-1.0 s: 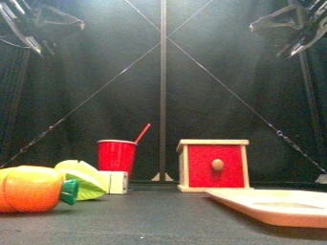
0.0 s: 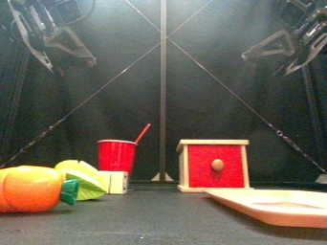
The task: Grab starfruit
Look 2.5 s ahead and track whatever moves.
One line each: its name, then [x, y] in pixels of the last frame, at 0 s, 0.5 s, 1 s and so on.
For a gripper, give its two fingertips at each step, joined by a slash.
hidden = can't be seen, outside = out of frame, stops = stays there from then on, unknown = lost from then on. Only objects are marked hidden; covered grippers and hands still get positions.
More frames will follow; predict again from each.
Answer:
left gripper: [95, 62]/[62, 76] [84, 101]/[69, 108] [74, 140]/[75, 140] [65, 175]/[80, 168] [62, 186]/[78, 177] [68, 183]/[78, 179]

